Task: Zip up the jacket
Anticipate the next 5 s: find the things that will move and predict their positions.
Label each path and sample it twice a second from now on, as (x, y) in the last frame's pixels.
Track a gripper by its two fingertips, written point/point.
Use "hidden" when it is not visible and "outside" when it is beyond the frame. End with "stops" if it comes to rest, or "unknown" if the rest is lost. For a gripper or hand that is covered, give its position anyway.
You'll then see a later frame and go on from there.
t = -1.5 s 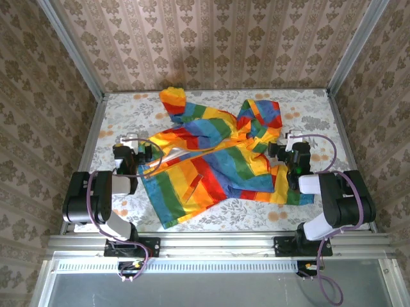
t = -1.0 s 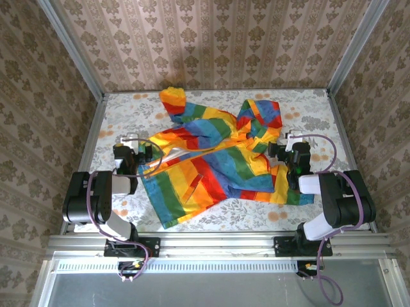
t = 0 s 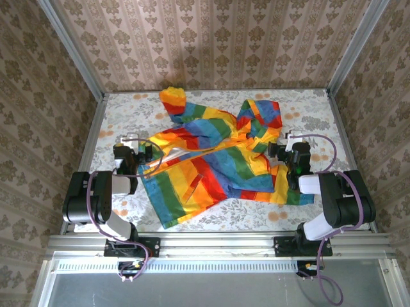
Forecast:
rainbow striped hooded jacket: (215, 159) (215, 159) (215, 159) (215, 159) (215, 158) (214, 157) (212, 159) (213, 159) (221, 147) (224, 143) (225, 142)
robot's left gripper: (124, 145)/(146, 145) (123, 143)/(145, 144) (124, 130)/(144, 129) (170, 120)/(183, 124) (183, 131)/(189, 132) (170, 145)/(176, 145) (163, 154)/(169, 153) (162, 174)/(168, 173) (184, 172)/(189, 171) (191, 167)/(196, 166) (178, 170)/(184, 170)
robot's right gripper: (274, 141)/(296, 141) (275, 138)/(297, 138) (265, 133)/(287, 137) (226, 159)/(242, 158) (225, 165)/(234, 165) (230, 141)/(237, 141) (228, 129)/(237, 128) (216, 173)/(223, 171) (223, 158)/(228, 158) (236, 139)/(242, 138) (227, 159)/(233, 158)

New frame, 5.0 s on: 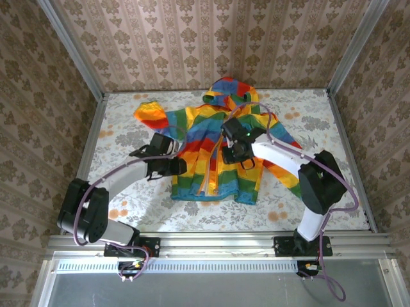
robot's left gripper: (178, 170)/(184, 169) (182, 191)/(187, 190) (178, 190)/(184, 189) (176, 187)/(183, 187) (186, 188)/(193, 187) (191, 190)/(192, 189) (193, 185)/(193, 185) (196, 183)/(196, 183) (198, 181)/(198, 181) (197, 183)/(200, 182) (194, 181)/(199, 179)
robot's right gripper: (227, 158)/(233, 157) (230, 178)/(235, 177) (235, 171)/(240, 170) (222, 174)/(229, 173) (211, 179)/(216, 179) (209, 179)/(215, 179) (209, 175)/(216, 175) (204, 171)/(213, 172) (198, 174)/(205, 176) (202, 175)/(203, 175) (208, 172)/(209, 173)

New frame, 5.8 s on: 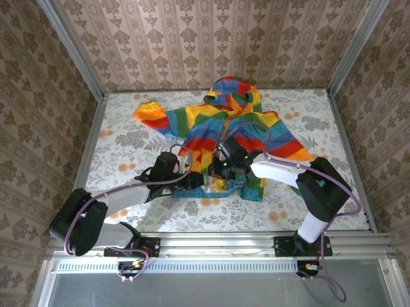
robot's right gripper: (209, 173)/(210, 173) (210, 172)/(210, 172) (208, 171)/(208, 171) (208, 168)/(208, 168) (208, 169)/(208, 169) (205, 168)/(206, 168) (204, 168)/(204, 169) (204, 169)/(204, 169) (203, 168)/(204, 168) (204, 168)/(204, 169) (213, 168)/(221, 171)

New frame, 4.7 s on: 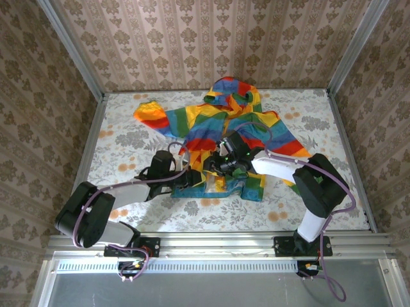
robot's left gripper: (205, 179)/(205, 179) (201, 179)/(201, 179) (200, 180)/(200, 180) (201, 180)/(201, 180) (202, 182)/(202, 182) (205, 181)/(205, 181) (213, 180)/(213, 180) (217, 184)/(217, 184) (218, 184)/(218, 184) (218, 184)/(218, 184) (209, 171)/(209, 171)
robot's right gripper: (203, 169)/(207, 171) (223, 176)/(233, 178) (234, 190)/(239, 190) (232, 181)/(234, 181) (226, 188)/(236, 186) (234, 183)/(234, 183) (232, 178)/(233, 178) (221, 182)/(224, 182) (220, 183)/(226, 183) (223, 186)/(224, 186) (223, 172)/(223, 172)

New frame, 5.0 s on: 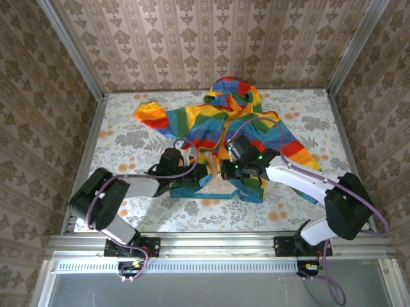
robot's left gripper: (210, 172)/(210, 172) (198, 152)/(198, 152) (196, 141)/(196, 141) (204, 148)/(204, 148) (204, 147)/(204, 147) (206, 150)/(206, 150) (206, 150)/(206, 150) (205, 149)/(205, 149) (203, 146)/(203, 146) stops
robot's right gripper: (223, 173)/(223, 173) (220, 158)/(220, 157) (216, 153)/(216, 153) (214, 153)/(215, 153) stops

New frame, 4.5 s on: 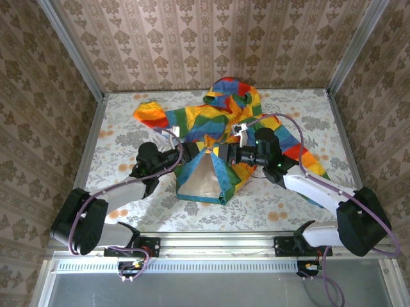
robot's left gripper: (203, 144)/(203, 144) (205, 145)/(205, 145) (205, 146)/(205, 146) (205, 148)/(205, 148) (204, 149)/(204, 149) (204, 150)/(204, 150) (205, 153)/(205, 153) (210, 161)/(210, 161) (212, 181)/(212, 181) (209, 191)/(212, 190) (197, 180)/(203, 178)
robot's right gripper: (214, 150)/(214, 150) (214, 150)/(214, 150) (215, 150)/(215, 150) (215, 149)/(215, 149) (214, 150)/(215, 150) (214, 151)/(214, 151) (215, 150)/(216, 150) (215, 157)/(216, 157) (216, 176)/(216, 176) (212, 177)/(213, 177) (209, 176)/(209, 176)

